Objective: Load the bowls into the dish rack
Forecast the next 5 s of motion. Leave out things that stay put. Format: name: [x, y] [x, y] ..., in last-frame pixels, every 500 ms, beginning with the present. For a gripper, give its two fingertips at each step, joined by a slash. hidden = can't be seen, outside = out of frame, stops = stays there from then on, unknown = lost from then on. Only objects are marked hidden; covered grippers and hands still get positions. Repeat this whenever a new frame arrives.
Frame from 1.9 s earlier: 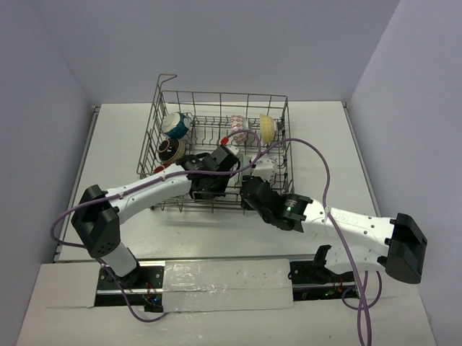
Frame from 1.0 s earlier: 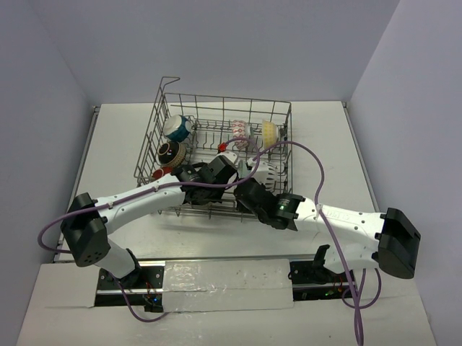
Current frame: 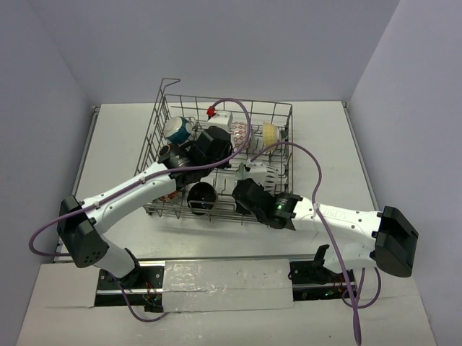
robot's left gripper: [227, 153]/[227, 153] [217, 154]/[221, 155] [212, 167]/[219, 168] [212, 181]/[220, 184] [219, 196]/[227, 198] [216, 200]/[225, 203] [216, 201]/[224, 203] [217, 204]/[221, 205] [219, 202]/[220, 203] [220, 196]/[221, 197] [223, 194]/[224, 194]
robot's right gripper: [237, 201]/[244, 201] [237, 204]/[249, 202] [239, 203]/[254, 200] [249, 175]/[268, 174] [261, 166]/[280, 167] [260, 169]/[280, 169] stops

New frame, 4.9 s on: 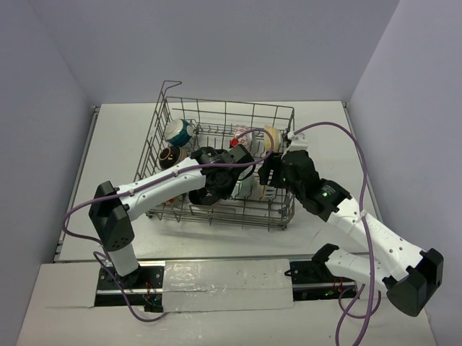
tan bowl with black interior: [206, 194] [213, 189] [217, 184] [219, 179] [222, 177] [226, 176] [228, 173] [230, 169] [229, 168] [226, 170] [224, 172]
robot's left gripper: [221, 195]/[222, 196] [229, 189]/[230, 189] [228, 182]/[228, 182] [233, 179]/[234, 179] [229, 172]/[230, 172] [229, 168]/[229, 168] [225, 167]/[225, 167] [226, 160]/[226, 160] stops

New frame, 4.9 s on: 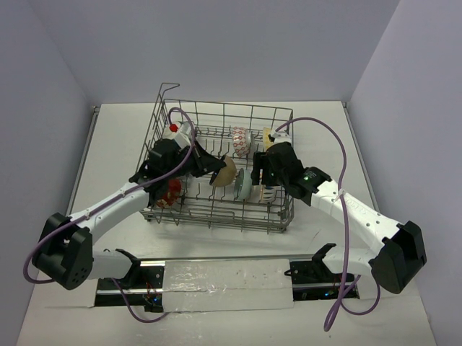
tan bowl with black interior: [224, 172] [224, 173] [224, 174] [226, 174] [226, 175] [225, 178] [226, 177] [225, 177] [222, 175] [219, 173] [215, 174]
robot's left gripper: [224, 164]/[225, 163] [224, 164]/[224, 164] [225, 165]/[226, 165] [227, 165]/[227, 164] [225, 165]/[226, 165] [225, 170]/[225, 170] [228, 169]/[228, 168] [223, 168]/[224, 168] [222, 166]/[222, 166] [217, 166]/[217, 166] [210, 168]/[211, 168]

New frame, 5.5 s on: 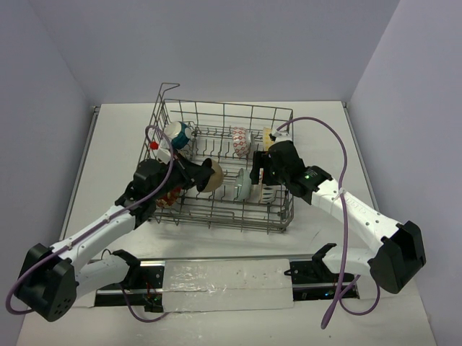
tan bowl with black interior: [210, 175] [210, 174] [209, 172] [209, 172] [208, 172] [206, 170] [206, 169] [206, 169] [206, 169] [206, 167] [205, 164]
robot's left gripper: [212, 171]/[213, 170] [215, 171]/[215, 170] [214, 169]/[215, 169] [217, 174]/[219, 174] [217, 180]/[221, 180] [206, 169]/[229, 170] [190, 149]/[215, 153] [185, 153]/[210, 157] [187, 157]/[212, 164] [186, 160]/[212, 166] [190, 161]/[215, 167]
robot's right gripper: [251, 174]/[271, 174] [251, 174]/[271, 174] [253, 173]/[273, 173] [255, 172]/[275, 172] [255, 173]/[275, 173] [254, 173]/[275, 173] [258, 166]/[282, 167] [264, 153]/[286, 155] [288, 170]/[303, 175] [291, 173]/[292, 173] [289, 164]/[290, 164]

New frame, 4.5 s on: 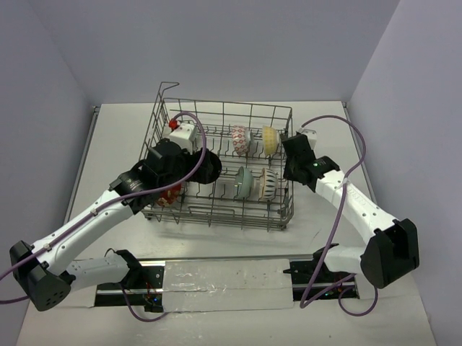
tan bowl with black interior: [206, 167] [205, 164] [205, 161] [204, 159] [205, 160] [206, 161] [208, 159] [213, 151] [219, 153] [226, 167] [230, 167]
robot's left gripper: [186, 160]/[212, 166] [190, 161]/[215, 167] [213, 148]/[237, 160] [213, 162]/[231, 173] [219, 168]/[227, 174] [220, 168]/[222, 170] [224, 168]/[224, 168] [225, 155]/[225, 155] [230, 154]/[230, 154] [231, 161]/[232, 161] [233, 158]/[233, 158]
robot's right gripper: [291, 173]/[292, 173] [289, 164]/[290, 164] [286, 159]/[301, 165] stops

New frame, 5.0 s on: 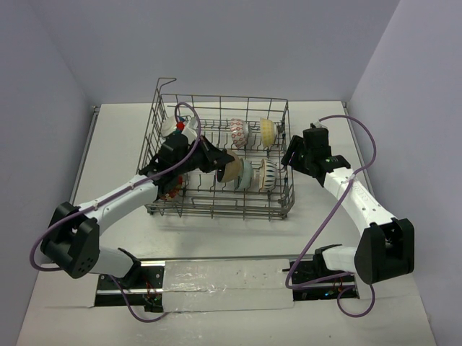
tan bowl with black interior: [230, 167] [228, 166] [226, 165] [226, 166] [225, 167] [225, 164] [224, 163] [221, 165] [219, 171] stops
robot's left gripper: [233, 158]/[233, 158] [229, 156]/[229, 156] [228, 157]/[228, 157] [227, 157]/[227, 157] [225, 159]/[225, 158] [226, 156]/[226, 155] [224, 155]/[225, 154] [215, 159]/[219, 157] [204, 165]/[209, 162] [195, 169]/[202, 166] [188, 140]/[202, 138]

